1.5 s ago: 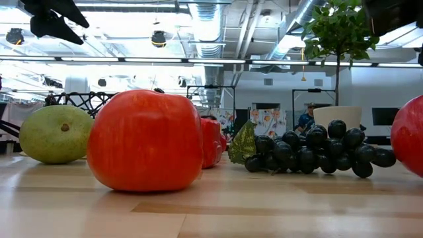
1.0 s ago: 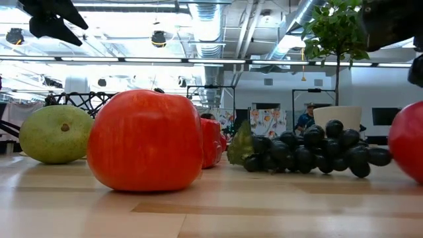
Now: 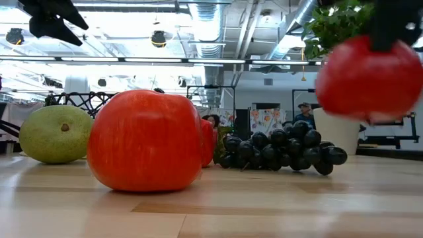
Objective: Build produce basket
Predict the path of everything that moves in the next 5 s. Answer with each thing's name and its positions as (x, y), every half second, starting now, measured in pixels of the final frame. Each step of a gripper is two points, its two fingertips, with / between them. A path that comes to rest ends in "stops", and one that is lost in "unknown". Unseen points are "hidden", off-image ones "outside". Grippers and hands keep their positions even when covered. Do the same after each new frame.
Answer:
red pomegranate: (370, 79) (298, 61) (225, 42) (174, 40) (156, 61) (137, 83) (126, 97) (100, 117) stops
robot's left gripper: (82, 46)/(88, 31) (80, 47)/(86, 34) (82, 45)/(87, 37) (83, 44)/(88, 35) (84, 44)/(90, 33) (83, 44)/(89, 34) (83, 44)/(89, 34) (83, 44)/(88, 34) (82, 45)/(87, 35) (80, 48)/(84, 38) (79, 48)/(83, 39)
robot's right gripper: (373, 54)/(369, 85) (254, 12)/(268, 38) (192, 23)/(207, 40) (158, 36)/(174, 52) (124, 68)/(143, 78) (120, 88)/(140, 98) (119, 90)/(142, 100) (116, 88)/(140, 99) (125, 82)/(149, 92) (189, 53)/(210, 62) (211, 57)/(228, 68)

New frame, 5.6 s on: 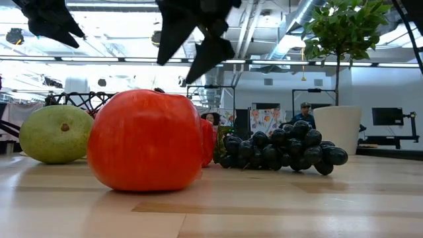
red bell pepper: (190, 143) (188, 143) (185, 142) (189, 143) (172, 102) (151, 65) hidden hidden (128, 41) (127, 83) hidden
robot's right gripper: (158, 62)/(187, 83) (173, 90)/(214, 106) (162, 122)/(213, 136) (164, 137)/(212, 147) (158, 112)/(197, 123) outside/(141, 19) outside outside (119, 13)/(142, 28) (113, 82)/(133, 95) (117, 92)/(138, 103)

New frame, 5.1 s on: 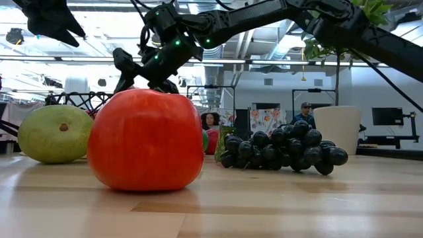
robot's right gripper: (116, 92)/(137, 103) (117, 98)/(142, 109) (141, 66)/(164, 78) (209, 32)/(230, 41) (222, 17)/(248, 32) (244, 37)/(275, 52) (239, 12)/(254, 32) (256, 8)/(267, 21) (294, 60)/(309, 74) (250, 88)/(263, 100) (252, 96)/(260, 107)

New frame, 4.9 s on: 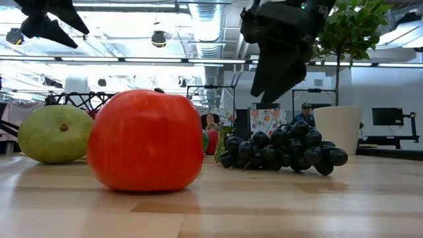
bunch of black grapes: (283, 149) (283, 149) (283, 149) (283, 149) (283, 149) (283, 149) (283, 149) (286, 149) (248, 116) (210, 83) (180, 69)
robot's left gripper: (78, 48)/(88, 36) (79, 47)/(88, 36) (79, 47)/(88, 36) (81, 63)/(90, 54) (96, 27)/(94, 3) (83, 11)/outside (77, 31)/(74, 8) (78, 33)/(78, 12) (79, 33)/(79, 13) (79, 33)/(79, 13) (77, 35)/(78, 17)
robot's right gripper: (251, 95)/(262, 107) (233, 75)/(245, 95) (239, 76)/(255, 92) (244, 78)/(263, 94) (258, 116)/(274, 120) (262, 116)/(278, 120) (261, 125)/(279, 129) (259, 143)/(279, 146) (266, 157)/(281, 156) (211, 99)/(220, 105) (157, 38)/(162, 44)

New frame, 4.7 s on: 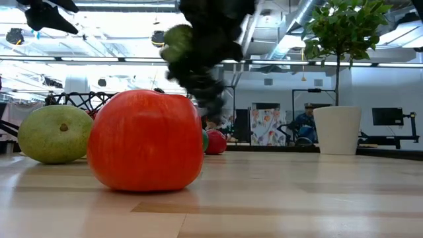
bunch of black grapes: (195, 70) (170, 69) (146, 68) hidden hidden hidden hidden hidden hidden hidden hidden
robot's left gripper: (78, 34)/(78, 15) (78, 35)/(79, 18) (78, 36)/(80, 19) (77, 36)/(80, 19) (76, 38)/(78, 21) (75, 38)/(77, 21) (73, 40)/(76, 23) (72, 40)/(72, 21) stops
robot's right gripper: (185, 71)/(193, 78) (153, 33)/(159, 39) (144, 55)/(150, 60) (135, 76)/(147, 85) (177, 76)/(190, 81) (212, 83)/(222, 85) (176, 60)/(186, 69) (148, 32)/(163, 50) (146, 46)/(170, 65) (138, 94)/(169, 102) (145, 100)/(177, 106)

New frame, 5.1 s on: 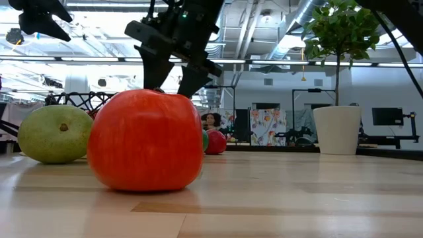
robot's right gripper: (145, 100)/(177, 106) (131, 90)/(165, 99) (126, 83)/(162, 93) (130, 84)/(166, 91) (119, 97)/(157, 105) (114, 105)/(153, 114) (103, 122)/(144, 132) (106, 133)/(148, 141) (114, 131)/(147, 138) (110, 62)/(141, 72) (134, 30)/(155, 40)

